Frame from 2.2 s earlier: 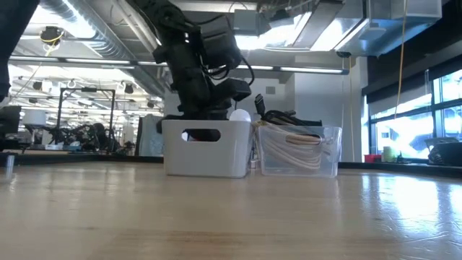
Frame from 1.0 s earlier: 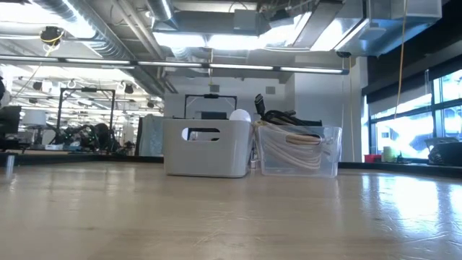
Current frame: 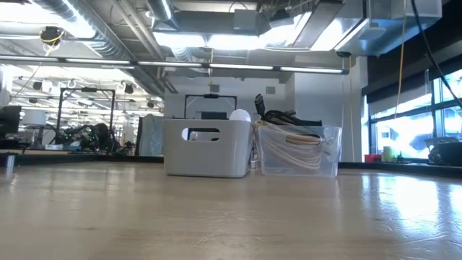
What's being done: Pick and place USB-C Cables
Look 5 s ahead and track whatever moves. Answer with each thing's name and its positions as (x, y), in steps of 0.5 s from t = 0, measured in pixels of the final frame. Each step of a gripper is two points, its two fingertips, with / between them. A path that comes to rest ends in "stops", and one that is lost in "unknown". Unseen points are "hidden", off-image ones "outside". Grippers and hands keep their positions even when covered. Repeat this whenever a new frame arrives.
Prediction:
robot's left gripper: outside outside (131, 30)/(131, 30) (153, 53)/(153, 53) (156, 70)/(156, 70) (154, 84)/(154, 84) (154, 101)/(154, 101) stops
robot's right gripper: outside outside (354, 12)/(354, 12) (340, 30)/(340, 30) (346, 65)/(346, 65) (334, 64)/(334, 66) (337, 61)/(336, 61) (340, 79)/(340, 79) (363, 90)/(362, 90) (381, 86)/(379, 87) (375, 55)/(373, 56)

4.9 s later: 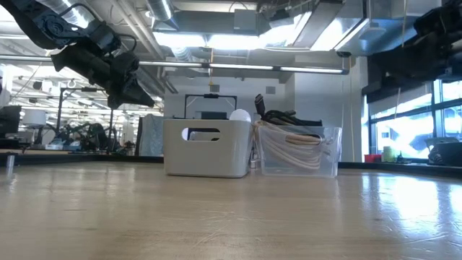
robot's left gripper: (153, 104)/(153, 104) (153, 104)/(153, 104) (154, 92)/(155, 92) (163, 23)/(163, 22) (141, 25)/(141, 25) (124, 32)/(124, 32) (119, 59)/(119, 59) (122, 64)/(122, 64) stops

